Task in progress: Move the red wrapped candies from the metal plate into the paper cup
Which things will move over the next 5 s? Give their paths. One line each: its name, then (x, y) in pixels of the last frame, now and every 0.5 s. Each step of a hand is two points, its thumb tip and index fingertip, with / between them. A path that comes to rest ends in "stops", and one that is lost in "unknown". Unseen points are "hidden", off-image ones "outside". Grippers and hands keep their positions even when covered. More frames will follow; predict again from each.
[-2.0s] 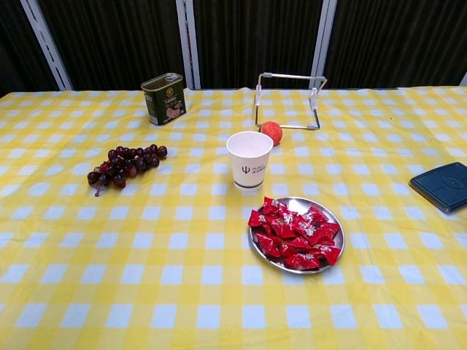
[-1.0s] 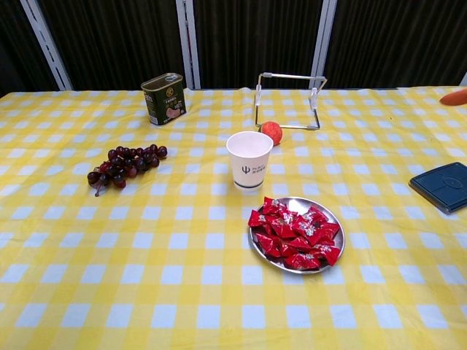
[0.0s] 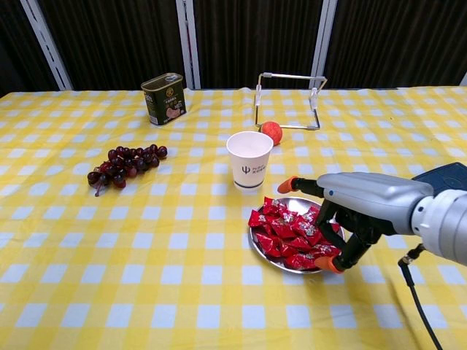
red wrapped candy: (260, 221) (260, 220) (256, 220) (239, 233) stops
red wrapped candy: (274, 208) (275, 211) (273, 222) (263, 218) stops
red wrapped candy: (282, 228) (282, 229) (279, 234) (277, 235) (279, 239) stops
red wrapped candy: (269, 244) (268, 244) (267, 246) (273, 253) (281, 259) (284, 261) stops
red wrapped candy: (302, 261) (298, 260) (289, 252) (278, 229) (272, 194) (255, 156) (242, 134) (249, 136) hidden hidden hidden
red wrapped candy: (295, 246) (295, 245) (294, 237) (286, 210) (280, 176) (263, 137) (250, 116) (256, 121) (255, 129) hidden hidden
red wrapped candy: (305, 228) (305, 229) (304, 227) (300, 205) (295, 171) (278, 134) (265, 113) (269, 118) (266, 127) (263, 128) hidden
right robot hand: (314, 262)/(278, 191) (306, 257)/(279, 199) (298, 251)/(287, 218) (284, 221)/(281, 208) (279, 187)/(275, 174) (262, 149)/(259, 138) (249, 129)/(247, 118) (255, 132)/(253, 123) (256, 139)/(251, 130) (256, 138)/(249, 135) (252, 144)/(242, 130)

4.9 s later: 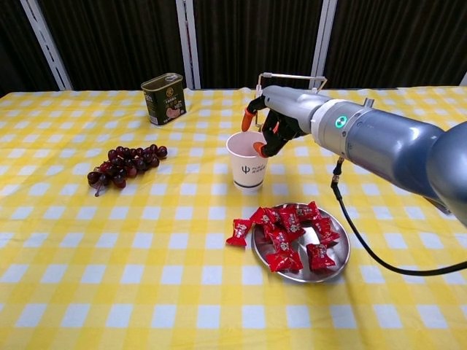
red wrapped candy: (320, 257) (320, 257) (320, 257) (320, 257) (320, 257) (319, 257) (319, 252) (319, 246) (316, 239) (312, 235) (310, 233)
red wrapped candy: (306, 213) (306, 213) (306, 213) (306, 213) (306, 213) (306, 213) (312, 216) (317, 223) (315, 224) (307, 204) (287, 169)
red wrapped candy: (277, 218) (277, 218) (277, 218) (277, 218) (277, 218) (277, 218) (278, 219) (282, 223) stops
red wrapped candy: (291, 222) (291, 222) (291, 222) (291, 222) (291, 222) (291, 222) (295, 227) (301, 235) (300, 235) (297, 233) (296, 233)
right robot hand: (254, 144)/(244, 131) (256, 152)/(243, 132) (295, 196)/(272, 159) (324, 240)/(295, 186) (315, 265)/(284, 200) (317, 262)/(287, 196) (317, 265)/(296, 214) (313, 257)/(308, 231) (306, 242)/(308, 230) (298, 215)/(300, 207) (278, 176)/(281, 170)

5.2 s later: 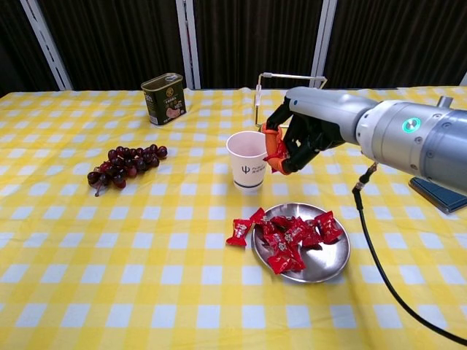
red wrapped candy: (286, 262) (286, 262) (286, 262) (286, 262) (286, 262) (286, 262) (286, 262) (290, 264) (298, 268) stops
red wrapped candy: (278, 153) (255, 136) (246, 135) (248, 158) stops
red wrapped candy: (285, 223) (285, 223) (285, 223) (285, 223) (285, 223) (285, 223) (285, 223) (287, 227) (288, 225) (278, 183) (265, 133)
red wrapped candy: (296, 233) (296, 233) (296, 233) (296, 233) (296, 233) (296, 233) (296, 233) (295, 236) (296, 242) (297, 239) (297, 238)
right robot hand: (269, 160)/(272, 155) (247, 139)/(251, 135) (239, 135)/(239, 132) (244, 135)/(237, 131) (247, 154)/(231, 129) (289, 219)/(266, 177) (310, 247)/(286, 202) (303, 247)/(289, 217) (295, 229)/(293, 219) (285, 187)/(284, 179) (272, 137)/(271, 129)

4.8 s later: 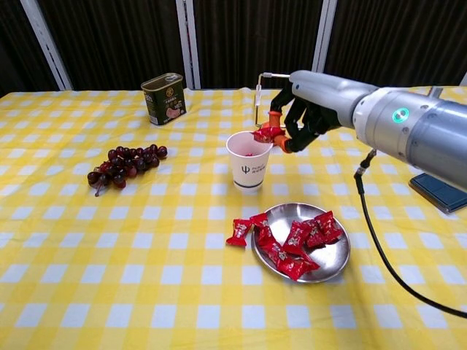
round metal plate: (301, 243) (301, 243) (301, 243) (301, 243) (301, 243) (301, 243) (300, 242) (300, 242) (304, 246) (309, 249) (309, 249)
red wrapped candy: (262, 228) (262, 228) (262, 228) (262, 228) (262, 228) (262, 228) (261, 228) (260, 227) (265, 233) (269, 239) (269, 239)
red wrapped candy: (275, 252) (275, 252) (275, 252) (275, 252) (275, 252) (275, 252) (275, 251) (274, 250) (281, 256) (289, 263) (289, 263)
red wrapped candy: (298, 268) (298, 268) (298, 268) (298, 268) (298, 268) (298, 267) (295, 265) (291, 262) (303, 268) (316, 274) (316, 274)
red wrapped candy: (313, 233) (313, 233) (313, 233) (313, 233) (313, 233) (313, 232) (308, 230) (304, 227) (306, 229) (309, 232) (309, 232)
red wrapped candy: (268, 134) (260, 131) (258, 155) stops
red wrapped candy: (297, 238) (297, 238) (297, 238) (297, 238) (297, 238) (297, 238) (293, 235) (291, 233) (292, 224) (293, 204) (266, 152)
right robot hand: (275, 139)/(274, 131) (266, 133)/(266, 127) (261, 142)/(249, 122) (293, 197)/(274, 169) (311, 234)/(289, 204) (312, 250)/(291, 220) (307, 252)/(287, 223) (302, 244)/(284, 223) (300, 227)/(286, 217) (298, 206)/(288, 201) (271, 152)/(262, 148)

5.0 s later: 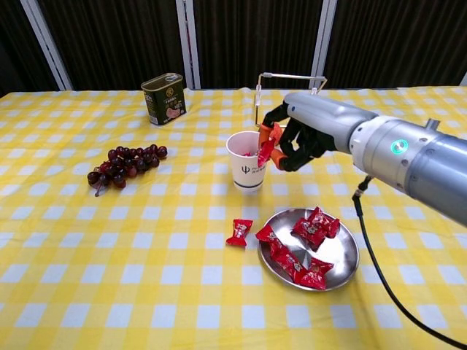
round metal plate: (309, 249) (309, 249) (309, 249) (309, 249) (309, 249) (309, 249) (309, 249) (309, 249) (311, 255) (315, 262) (315, 262)
red wrapped candy: (269, 239) (269, 239) (269, 239) (269, 239) (269, 239) (269, 239) (269, 239) (269, 239) (273, 243) (278, 249) (278, 249)
red wrapped candy: (289, 263) (289, 263) (289, 263) (289, 263) (289, 263) (289, 263) (289, 263) (289, 263) (292, 268) (296, 274) (296, 274)
red wrapped candy: (316, 274) (316, 274) (316, 274) (316, 274) (316, 274) (316, 274) (316, 274) (316, 274) (318, 279) (320, 287) (320, 287)
red wrapped candy: (324, 222) (324, 222) (324, 222) (324, 222) (324, 222) (324, 222) (323, 222) (323, 223) (330, 232) (341, 245) (341, 245)
red wrapped candy: (309, 232) (309, 232) (309, 232) (309, 232) (309, 232) (309, 232) (307, 232) (304, 232) (305, 236) (304, 229) (282, 167)
red wrapped candy: (266, 152) (253, 131) (250, 148) stops
right robot hand: (271, 152)/(262, 148) (258, 130)/(251, 127) (260, 142)/(250, 131) (267, 155)/(253, 129) (299, 209)/(276, 172) (323, 240)/(301, 207) (324, 243)/(306, 217) (315, 245)/(300, 222) (308, 247)/(298, 227) (305, 237)/(302, 223) (282, 175)/(281, 161)

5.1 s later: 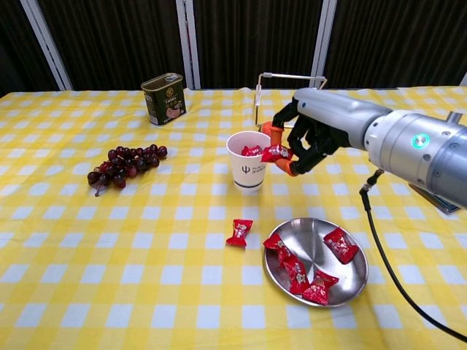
round metal plate: (315, 262) (315, 262) (315, 262) (315, 262) (315, 262) (315, 262) (315, 262) (316, 263) (316, 263) (315, 273) (315, 276)
red wrapped candy: (278, 249) (278, 249) (278, 249) (278, 249) (278, 249) (278, 249) (278, 249) (279, 249) (279, 249) (276, 262) (275, 265)
red wrapped candy: (296, 274) (296, 274) (296, 274) (296, 274) (296, 274) (296, 274) (296, 274) (296, 274) (296, 274) (298, 289) (298, 292)
red wrapped candy: (320, 287) (320, 287) (320, 287) (320, 287) (320, 287) (320, 287) (320, 287) (320, 288) (320, 288) (324, 300) (325, 303)
red wrapped candy: (277, 153) (263, 136) (259, 145) stops
right robot hand: (277, 161)/(276, 147) (261, 143)/(261, 130) (262, 142)/(252, 131) (260, 133)/(246, 106) (306, 206)/(286, 176) (323, 249)/(301, 211) (330, 252)/(312, 219) (334, 248)/(320, 217) (335, 249)/(323, 220) (331, 255)/(316, 226) (327, 252)/(311, 221)

